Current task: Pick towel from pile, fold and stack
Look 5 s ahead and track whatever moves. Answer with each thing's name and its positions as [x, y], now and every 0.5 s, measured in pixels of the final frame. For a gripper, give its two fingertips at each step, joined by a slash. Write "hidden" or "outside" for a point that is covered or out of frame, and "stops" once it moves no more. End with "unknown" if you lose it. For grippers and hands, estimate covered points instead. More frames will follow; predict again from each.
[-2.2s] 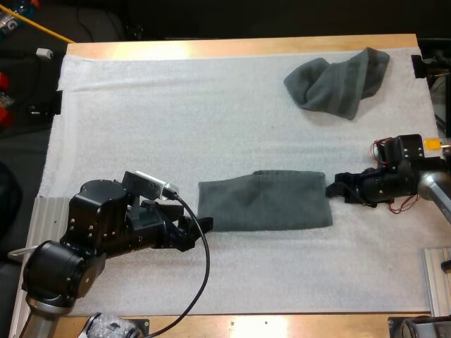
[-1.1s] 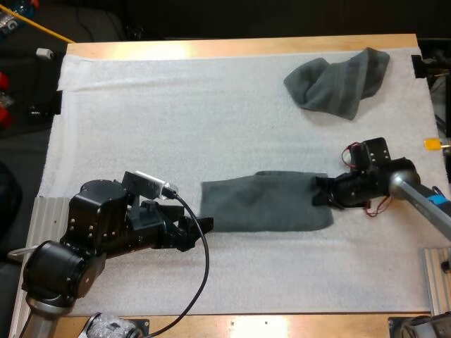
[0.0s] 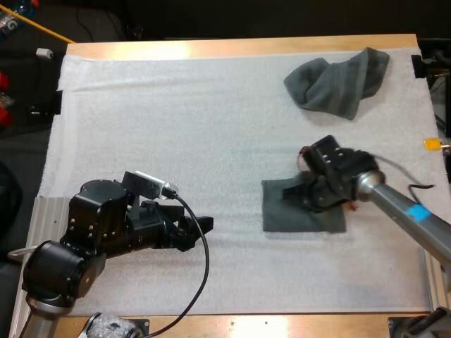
dark gray towel: [304, 202] [292, 202] stops
robot's left gripper: [188, 212]/[213, 217] [188, 213]/[214, 217] [188, 213]/[214, 217] [188, 213]/[214, 217] [188, 213]/[214, 217] [188, 213]/[214, 217] [189, 212]/[215, 217] [234, 199]/[260, 200] [258, 204]/[282, 198] [266, 206]/[289, 198] [287, 212]/[310, 205]
robot's right gripper: [308, 199]/[309, 199] [281, 199]/[282, 199] [257, 189]/[281, 187] [241, 214]/[265, 210] [234, 203]/[259, 197] [284, 200]/[313, 189] [331, 225]/[363, 211] [339, 233]/[371, 220] [339, 233]/[371, 220] stops

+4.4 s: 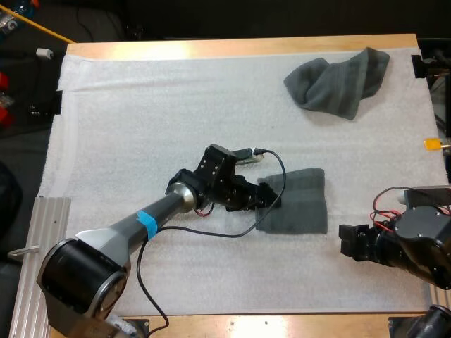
dark gray towel: [292, 202] [291, 205] [291, 207] [189, 181] [130, 187] [118, 193] stops
robot's left gripper: [264, 204]/[288, 196] [286, 213]/[311, 205] [283, 213]/[286, 212] [173, 178]/[176, 178] [114, 185]/[117, 185] [88, 188]/[118, 185] [105, 164]/[131, 156] [111, 170]/[136, 162] [99, 159]/[125, 151] [112, 201]/[138, 193] [115, 181]/[140, 172]

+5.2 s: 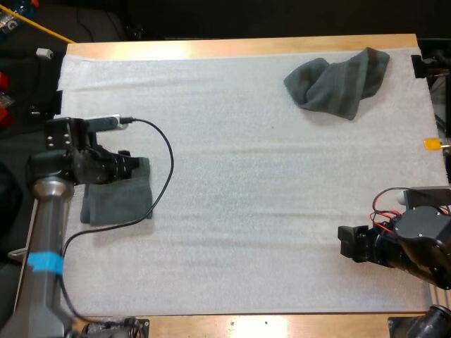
robot's left gripper: [109, 159]/[135, 151] [122, 148]/[150, 144] [133, 156]/[162, 155] [111, 161]/[144, 164] [98, 192]/[133, 196] [84, 249]/[121, 254] [71, 306]/[109, 314] [70, 310]/[107, 318] [59, 292]/[99, 302] [79, 248]/[116, 257] [104, 241]/[137, 247]
robot's right gripper: [340, 232]/[372, 219] [312, 218]/[339, 200] [303, 179]/[334, 162] [384, 138]/[421, 134] [427, 180]/outside [444, 237]/outside outside outside outside outside [424, 235]/outside

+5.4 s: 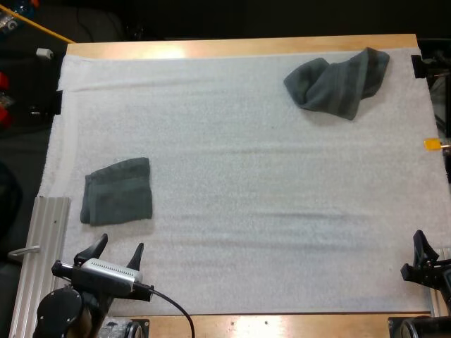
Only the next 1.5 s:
robot's left gripper: [107, 241]/[139, 247] [99, 241]/[132, 244] stops

